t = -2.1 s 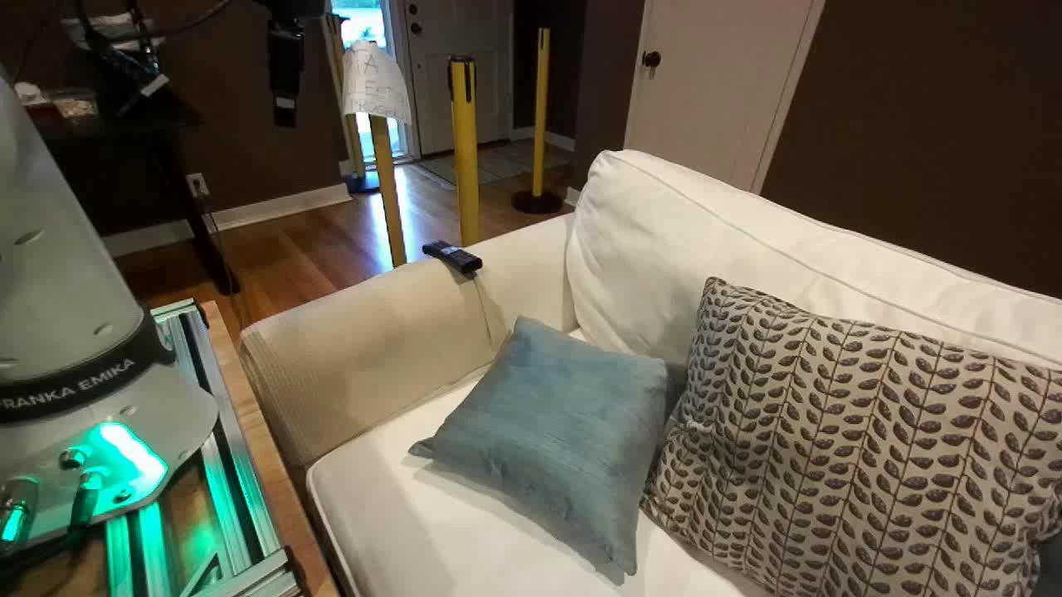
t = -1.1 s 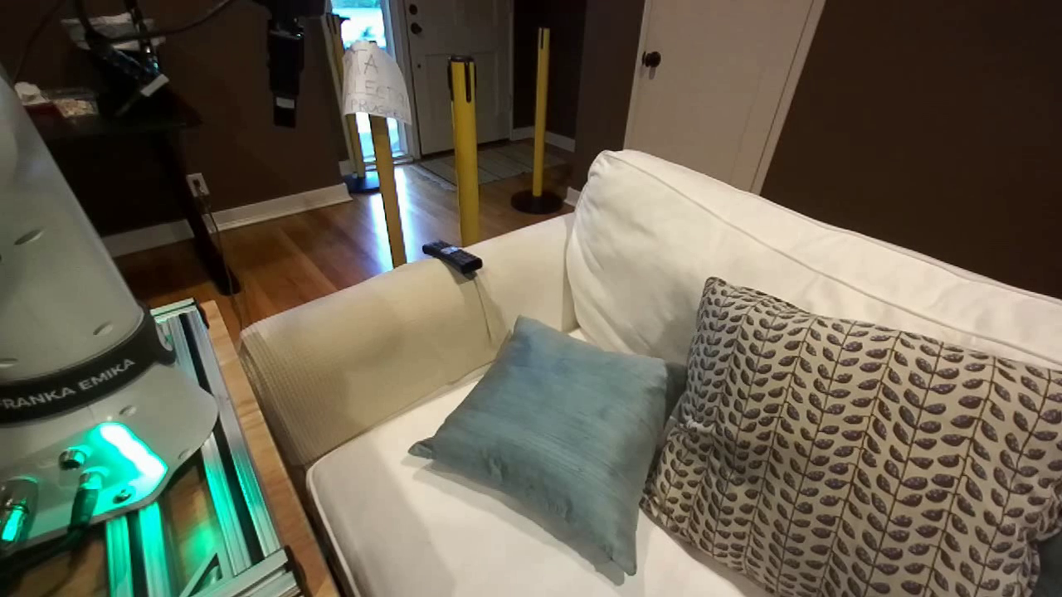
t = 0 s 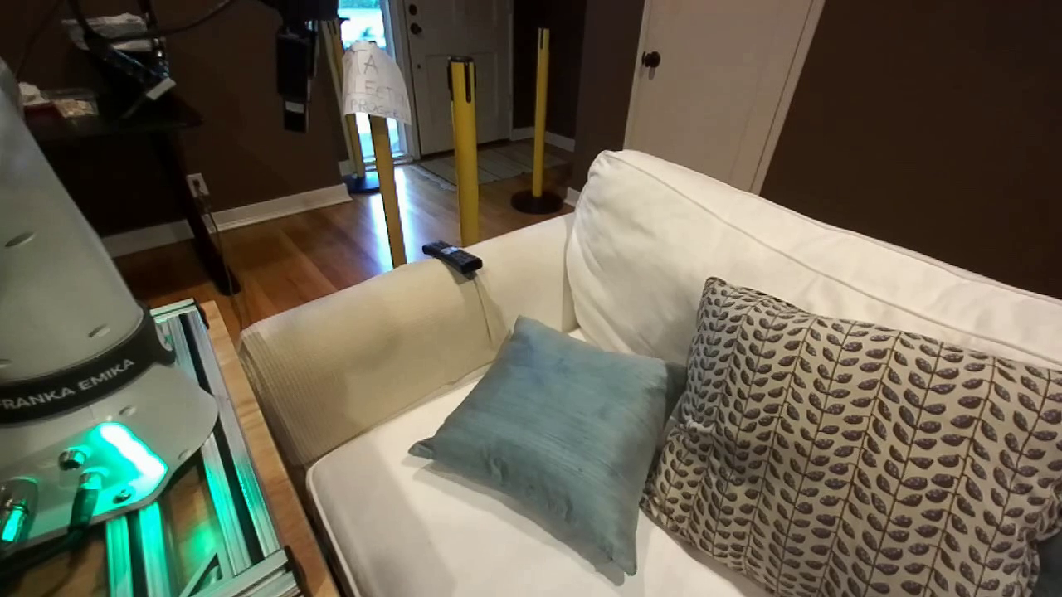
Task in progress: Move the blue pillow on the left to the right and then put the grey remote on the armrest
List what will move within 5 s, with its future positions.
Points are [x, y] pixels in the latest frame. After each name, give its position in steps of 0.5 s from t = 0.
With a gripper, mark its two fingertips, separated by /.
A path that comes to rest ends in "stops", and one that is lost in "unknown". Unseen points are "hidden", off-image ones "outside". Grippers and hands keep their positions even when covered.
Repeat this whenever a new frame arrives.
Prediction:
gripper: [300, 131]/[305, 104] [309, 139]/[317, 111] [354, 153]/[366, 125] [462, 185]/[452, 161] [472, 221]/[460, 196] [479, 249]/[463, 220] [512, 309]/[490, 277] [535, 348]/[512, 316] [565, 369]/[541, 337] [572, 370]/[555, 336] [566, 386]/[551, 352]

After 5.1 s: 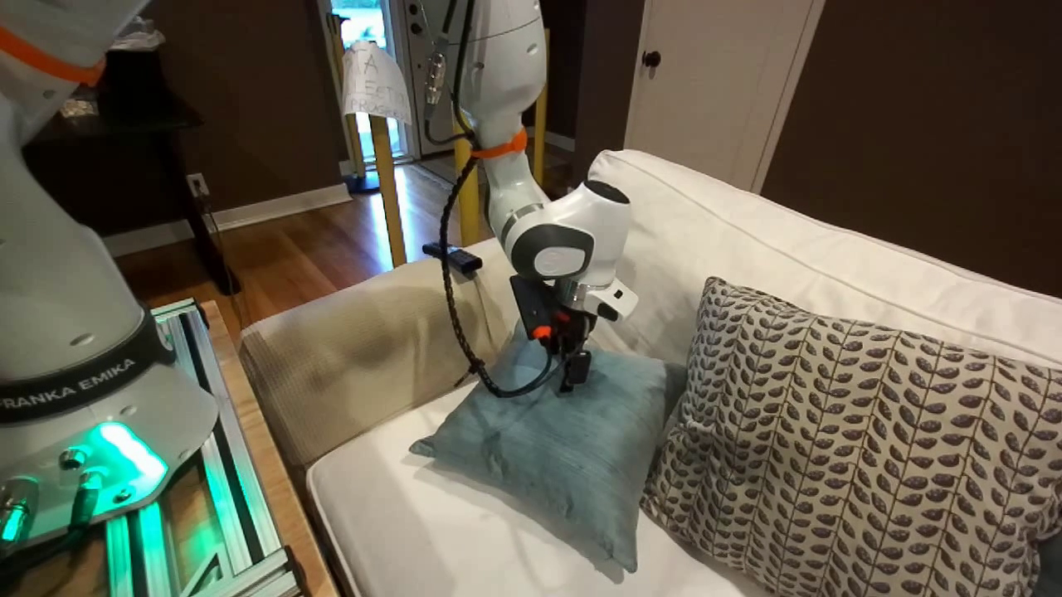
gripper: [566, 388]/[552, 354] [563, 392]/[555, 371] [560, 384]/[560, 381] [565, 373]/[564, 371] [551, 345]/[550, 343] [544, 333]/[543, 330] [551, 332]/[549, 318] [555, 400]/[559, 356] [553, 453]/[572, 399] [568, 477]/[597, 425] [591, 516]/[622, 470]

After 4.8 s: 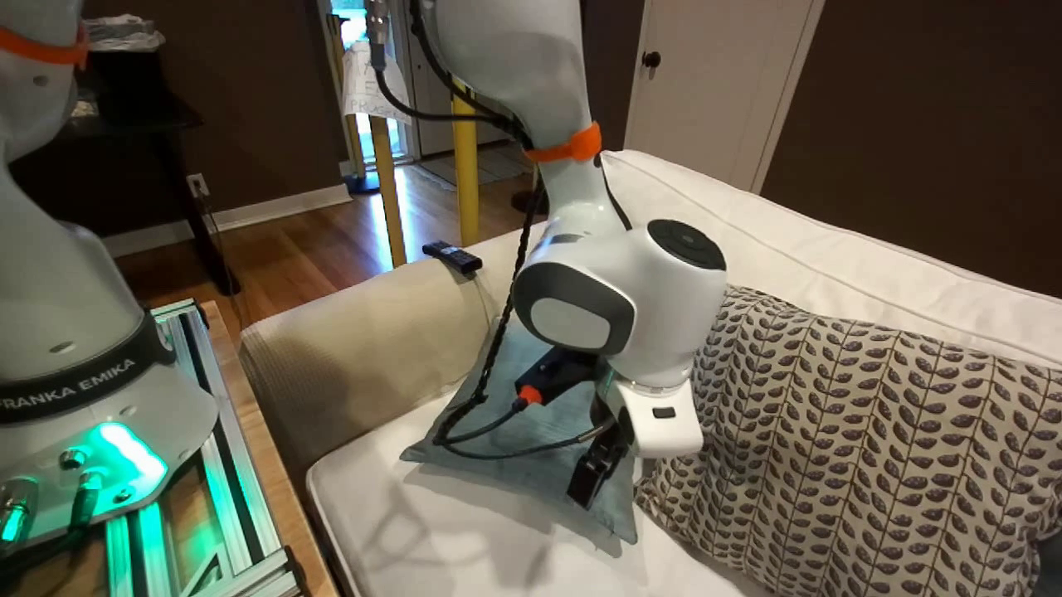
blue pillow: [544, 423] [544, 423] [543, 426] [544, 425] [546, 423] [556, 427] [577, 445] [627, 464] [689, 483] [731, 489] [752, 508]
gripper: [584, 502]/[615, 455] [593, 527]/[623, 485] [592, 536]/[621, 498] [606, 530]/[622, 512] [614, 515]/[618, 510] [633, 489]/[635, 483] [675, 456]/[676, 449] [722, 457]/[720, 449] [802, 447]/[799, 437] [857, 426]/[853, 416] [892, 464]/[881, 434]

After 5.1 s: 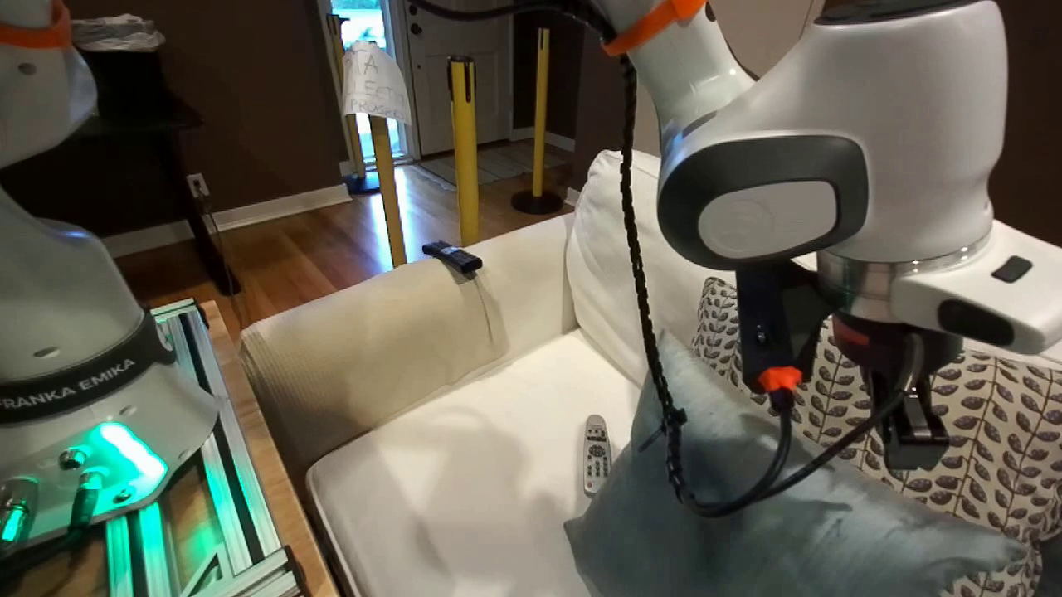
grey remote: [596, 454] [596, 454] [596, 454] [596, 454] [596, 454] [596, 454] [596, 454] [596, 454] [599, 454] [606, 453] [596, 433]
gripper: [898, 464]/[885, 429] [833, 427]/[825, 358] [669, 383]/[692, 329] [580, 350]/[620, 318] [559, 356]/[601, 333] [561, 372]/[607, 353] [566, 398]/[610, 382] [571, 428]/[613, 413] [578, 446]/[618, 430] [590, 447]/[611, 438] [579, 429]/[600, 421]

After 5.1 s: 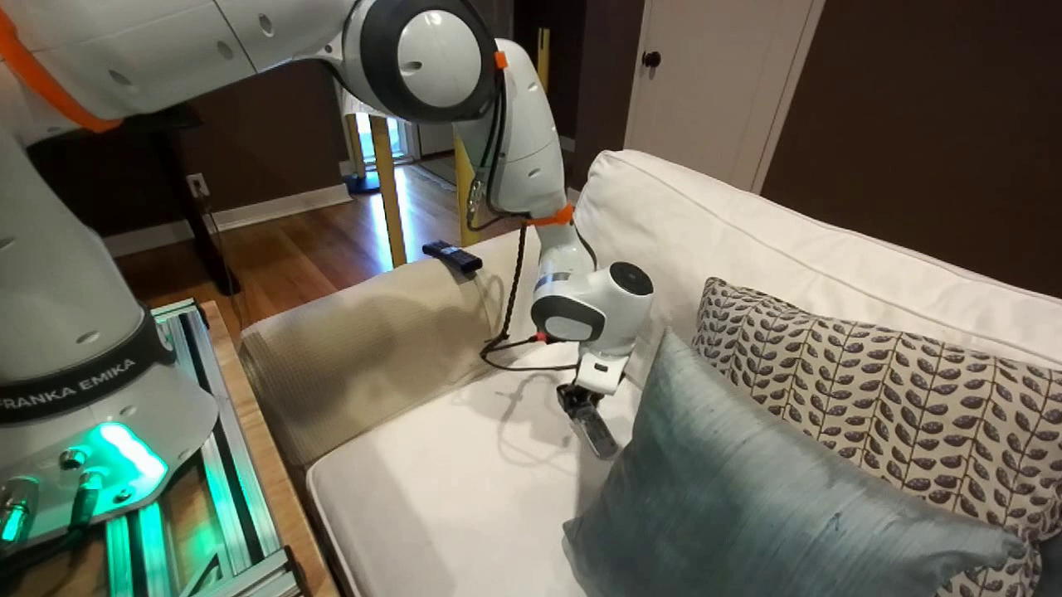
grey remote: [592, 426] [567, 382] [541, 339] [513, 308] [496, 300] [483, 293] [460, 281] [436, 269] [426, 270] stops
gripper: [571, 416]/[591, 408] [554, 368]/[572, 358] [527, 327]/[544, 316] [486, 300]/[503, 291] [476, 298]/[493, 288] [462, 283]/[478, 273] [433, 264]/[449, 254] [410, 262]/[427, 253] [406, 265]/[423, 257] [405, 267]/[421, 259] [400, 263]/[427, 251]

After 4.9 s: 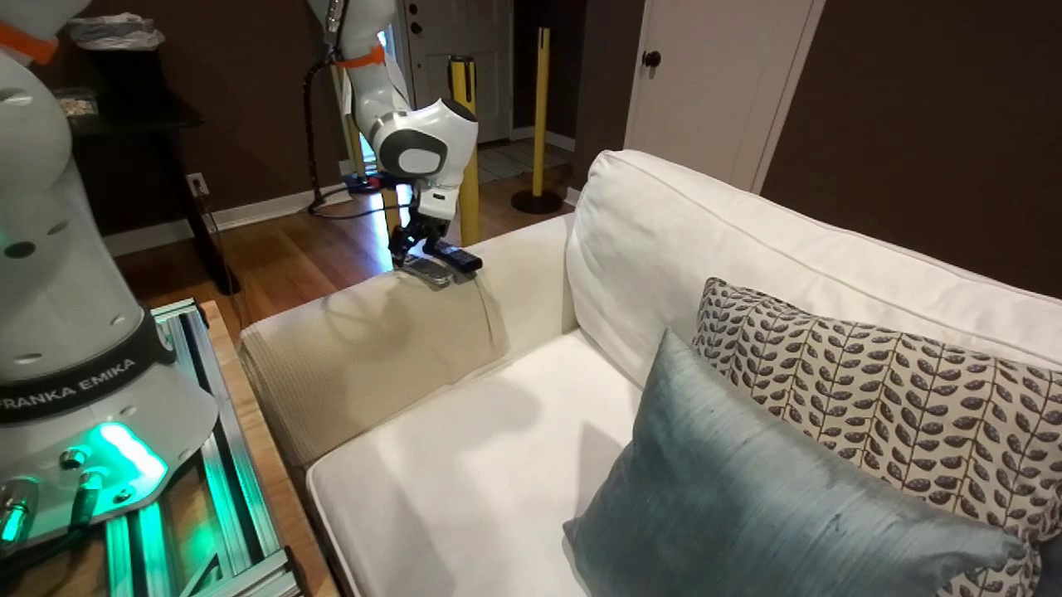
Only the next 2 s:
gripper: [400, 264]/[426, 252] [397, 258]/[423, 244] [417, 250]/[430, 232] [440, 242]/[437, 223] [446, 227]/[434, 207]

